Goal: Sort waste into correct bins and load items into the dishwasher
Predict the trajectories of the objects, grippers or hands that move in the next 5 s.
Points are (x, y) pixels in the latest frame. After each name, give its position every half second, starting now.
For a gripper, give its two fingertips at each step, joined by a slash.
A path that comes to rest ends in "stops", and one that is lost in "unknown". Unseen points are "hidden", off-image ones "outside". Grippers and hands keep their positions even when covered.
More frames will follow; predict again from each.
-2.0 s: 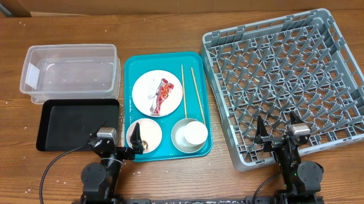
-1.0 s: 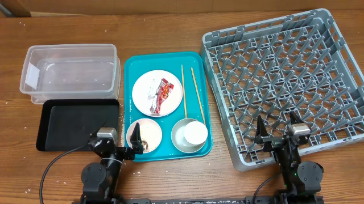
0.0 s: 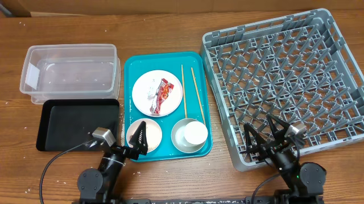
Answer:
white cup: (196, 133) (196, 133) (196, 133) (196, 133) (193, 131) (185, 105) (175, 88) (176, 89) (219, 94) (243, 122) (243, 130)
robot's left gripper: (118, 117)/(143, 122) (114, 113)/(142, 112) (143, 117)/(169, 116) (164, 119)/(182, 122) (181, 128)/(181, 128) (158, 90)/(158, 90) (164, 91)/(164, 91) (167, 93)/(167, 92) (144, 102)/(163, 93) (141, 101)/(161, 92) (139, 108)/(161, 102)
robot's right gripper: (246, 124)/(268, 113) (253, 100)/(277, 96) (220, 114)/(245, 114) (223, 105)/(250, 107) (221, 103)/(247, 106) (196, 93)/(213, 84) (179, 106)/(184, 90) (178, 102)/(182, 88) (220, 104)/(237, 103) (241, 125)/(260, 129) (227, 104)/(255, 111)

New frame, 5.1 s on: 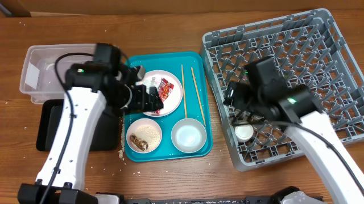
pink bowl: (144, 135) (144, 135) (144, 135) (145, 135) (142, 133) (120, 127) (104, 118) (100, 108) (100, 108) (101, 111) (106, 129)
brown food scrap: (139, 143) (139, 143) (139, 143) (139, 142) (139, 137) (116, 129) hidden hidden hidden hidden hidden
white rice: (146, 135) (146, 135) (146, 135) (147, 135) (144, 133) (120, 127) (102, 126) (97, 130) (96, 129) stops
wooden chopstick: (184, 92) (184, 92) (184, 92) (184, 92) (187, 92) (191, 93) stops
robot's left gripper: (139, 111)/(163, 107) (141, 128)/(160, 126) (147, 133)/(158, 131) (148, 123)/(164, 121) (158, 129)/(158, 129) (140, 117)/(141, 117) (106, 104)/(106, 104) (95, 94)/(95, 94) (97, 99)/(97, 99) (99, 102)/(99, 102) (119, 118)/(119, 118)

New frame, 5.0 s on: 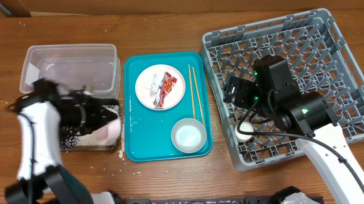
pink bowl: (106, 129) (158, 124) stops
red wrapper: (165, 90) (165, 90) (166, 90) (167, 91) (167, 92) (168, 92) (161, 90) (110, 85) (81, 83) stops
robot's left gripper: (119, 118)/(119, 118) (154, 128)/(157, 127) (149, 96)/(165, 93) (154, 85)/(167, 85) (159, 85)/(170, 84) (159, 75)/(172, 76) (167, 84)/(167, 84) (88, 68)/(90, 66) (108, 67)/(125, 58) (145, 82)/(164, 83) (147, 67)/(147, 67)

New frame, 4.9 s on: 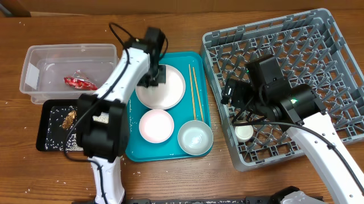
robot's left gripper: (152, 81)/(152, 81) (89, 62)/(107, 55) (84, 70)/(110, 57) (101, 92)/(129, 87) (80, 110)/(123, 105) (65, 106)/(106, 96) (96, 110)/(131, 114) (111, 118)/(141, 122) stops
robot's right gripper: (223, 92)/(252, 100) (223, 93)/(253, 101) (224, 93)/(253, 101) (224, 94)/(253, 102) (224, 94)/(253, 102) (224, 94)/(253, 102) (224, 94)/(253, 102) (224, 94)/(253, 102) (224, 94)/(253, 102) (181, 105)/(205, 107) (162, 120)/(181, 119)

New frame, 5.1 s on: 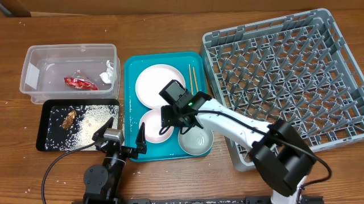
pink bowl: (156, 126) (178, 101) (242, 65) (296, 58) (294, 64) (290, 65) (281, 72) (266, 88) (263, 91) hidden hidden
grey bowl: (195, 138) (195, 138) (195, 138) (195, 138) (195, 138) (195, 138) (195, 138) (195, 138) (195, 138) (224, 99) (260, 50)
robot's right gripper: (164, 121)/(179, 121) (182, 108)/(182, 108) (272, 68)/(272, 68) (310, 72)/(311, 72) (287, 71)/(287, 71) (293, 67)/(293, 67) (283, 73)/(283, 73) (233, 83)/(243, 80) (196, 125)/(206, 114) (203, 122)/(203, 122) (270, 59)/(270, 59)

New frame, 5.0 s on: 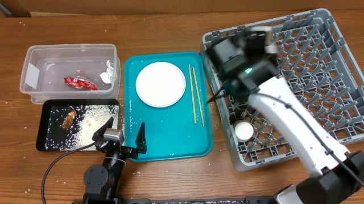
grey bowl: (260, 50) (309, 60) (310, 65) (290, 68) (280, 70) stops
pale pink plate: (160, 84) (160, 84) (160, 84) (160, 84) (160, 84) (182, 66) (218, 35) (234, 38) (251, 42) (254, 43) (254, 44)
robot's right gripper: (270, 59)/(270, 59) (330, 65)/(330, 65) (309, 67)/(309, 67) (245, 76)/(254, 75) (168, 94)/(181, 95) (182, 102)/(182, 102) (253, 42)/(253, 42) (292, 42)/(292, 42) (265, 48)/(275, 47) (184, 82)/(198, 79) (189, 98)/(196, 97)

